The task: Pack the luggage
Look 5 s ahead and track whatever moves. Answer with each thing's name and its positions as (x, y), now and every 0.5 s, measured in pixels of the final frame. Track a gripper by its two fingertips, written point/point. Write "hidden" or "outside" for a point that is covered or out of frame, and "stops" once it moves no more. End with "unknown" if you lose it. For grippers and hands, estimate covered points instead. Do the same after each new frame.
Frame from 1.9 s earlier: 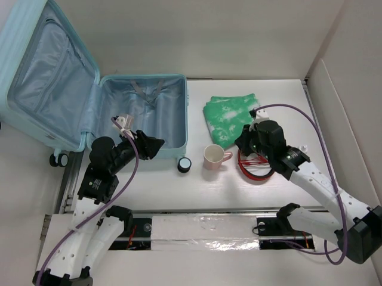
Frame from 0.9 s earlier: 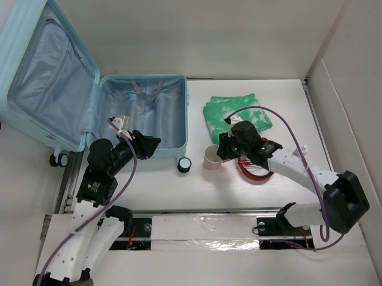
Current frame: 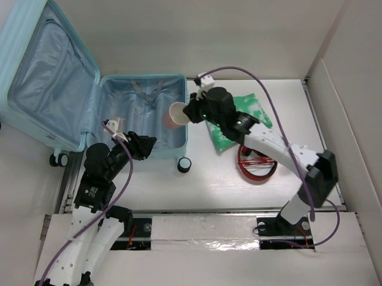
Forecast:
pink mug: (176, 116) (147, 124) (146, 127) (147, 134) stops
red and black headphones: (257, 159) (257, 159) (257, 159) (257, 159) (257, 159) (257, 159) (256, 159) (252, 158) (198, 120) (138, 104) (123, 118)
robot's left gripper: (149, 135)/(154, 136) (146, 136)/(151, 136) (141, 135)/(145, 135) (139, 135)/(143, 135) (138, 135)/(143, 135) (138, 135)/(143, 135) (138, 135)/(143, 135) (140, 136)/(145, 136) (136, 136)/(141, 135) stops
robot's right gripper: (184, 110)/(185, 109) (147, 116)/(147, 115) (152, 114)/(153, 114) (144, 133)/(156, 125) (204, 109)/(204, 109) (237, 159)/(248, 161) (236, 165)/(246, 167) (239, 163)/(239, 163) (191, 119)/(192, 119) (118, 105)/(122, 103) (127, 109)/(136, 103)

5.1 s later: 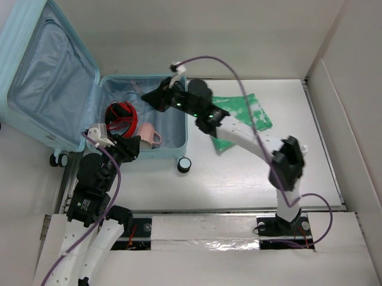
white, pink and blue bottle: (297, 156) hidden (297, 156) (295, 155) (281, 141) (200, 111) (173, 115) (173, 125) (173, 132) (173, 132) hidden
robot's left gripper: (133, 135)/(138, 135) (134, 136)/(139, 135) (138, 137)/(143, 137) (137, 138)/(142, 138) (135, 138)/(140, 138) (135, 138)/(140, 137) (135, 138)/(140, 137) (135, 138)/(140, 137) (136, 137)/(141, 137) (163, 127)/(163, 127) (225, 124)/(232, 126)
robot's right gripper: (143, 96)/(143, 95) (285, 116)/(302, 131) (303, 132)/(317, 150) (299, 141)/(307, 151) (283, 129)/(291, 136) (176, 96)/(186, 95) (168, 105)/(177, 102) (161, 124)/(178, 117) (221, 102)/(221, 102) (262, 113)/(275, 122) (264, 122)/(265, 122)

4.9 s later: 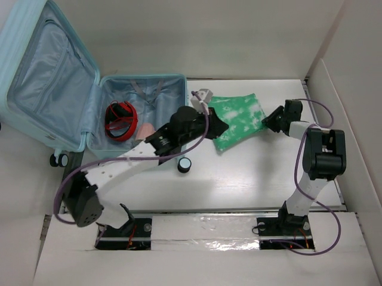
folded green tie-dye cloth: (235, 120) (245, 122) (251, 124) (252, 124) (252, 121) (218, 108) (161, 106) (153, 113) stops
robot's left gripper: (225, 125)/(226, 125) (218, 126)/(232, 126) (217, 133)/(232, 130) (221, 131)/(232, 127) (231, 126)/(231, 126) (206, 87)/(207, 87) (132, 109)/(132, 109) (124, 109)/(126, 108) (99, 99)/(100, 99) (51, 146)/(60, 127) (38, 129)/(42, 122)
robot's right gripper: (264, 121)/(267, 124) (276, 122)/(279, 127) (287, 102)/(295, 114) (285, 98)/(295, 106) (278, 100)/(288, 106) (274, 102)/(285, 108) (274, 102)/(284, 108) (270, 103)/(281, 109) (262, 110)/(262, 110) (249, 112)/(253, 112) (239, 114)/(244, 112)

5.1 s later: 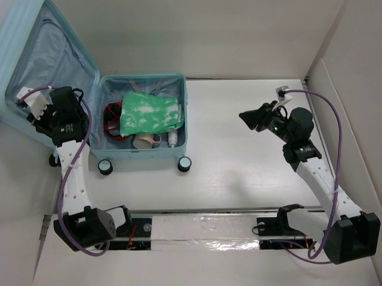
light blue suitcase: (89, 95) (115, 96) (124, 99) (133, 106) (136, 108) (140, 108) (159, 108) (182, 108) (201, 108) stops
robot's left gripper: (39, 128)/(39, 127) (83, 120)/(84, 120) (155, 121)/(171, 133) (140, 90)/(144, 89) (73, 94)/(76, 90) (72, 120)/(77, 116) (105, 133)/(108, 128) (145, 141)/(149, 137) (166, 103)/(171, 100) (134, 61)/(138, 57) (144, 97)/(147, 93)
robot's right gripper: (240, 113)/(244, 112) (236, 115)/(242, 115) (235, 115)/(244, 115) (242, 113)/(242, 113) (236, 116)/(236, 116) (235, 116)/(235, 116) (247, 108)/(252, 108) (260, 108)/(264, 109) (264, 116)/(264, 116) (261, 120)/(264, 121) (254, 121)/(257, 122)

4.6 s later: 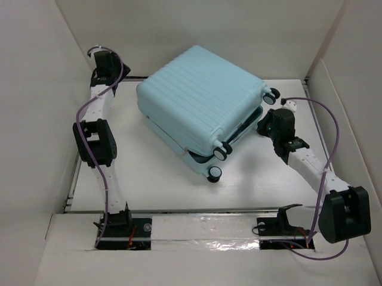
light blue suitcase: (201, 108) (201, 111) (200, 114) (186, 120) (197, 116) (197, 115) (190, 107) stops
robot's left gripper: (124, 72)/(129, 68) (141, 102)/(144, 98) (148, 140)/(152, 137) (154, 160)/(158, 157) (164, 154)/(169, 151) (153, 153)/(163, 148) (164, 154)/(173, 151) (171, 154)/(176, 153) (173, 152)/(179, 151) (173, 152)/(179, 151) (177, 152)/(180, 152)
robot's right gripper: (260, 122)/(263, 123) (254, 118)/(257, 119) (233, 86)/(243, 88) (193, 67)/(207, 68) (253, 105)/(253, 105) (263, 133)/(263, 133) (250, 108)/(256, 111) (229, 149)/(230, 149) (220, 154)/(225, 150) (215, 152)/(218, 149) (216, 153)/(216, 153)

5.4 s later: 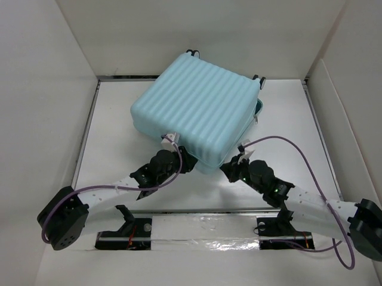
light blue suitcase: (198, 111) (202, 107) (204, 105) (203, 109) (203, 110) (207, 114) (204, 117) (200, 119) stops
robot's left gripper: (191, 157)/(194, 157) (196, 155)/(199, 155) (163, 137)/(173, 134) (126, 85)/(131, 75) (139, 98)/(145, 90) (142, 106)/(146, 99) (139, 124)/(143, 118) (138, 127)/(142, 122) (136, 128)/(141, 123) (135, 129)/(140, 123) (138, 132)/(142, 125)
robot's right gripper: (219, 167)/(219, 167) (210, 171)/(210, 171) (206, 169)/(206, 169) (204, 174)/(204, 174) (211, 177)/(218, 174) (255, 137)/(258, 138) (246, 123)/(252, 124) (252, 138)/(252, 138) (251, 158)/(253, 158) (242, 171)/(248, 172) (239, 167)/(245, 166)

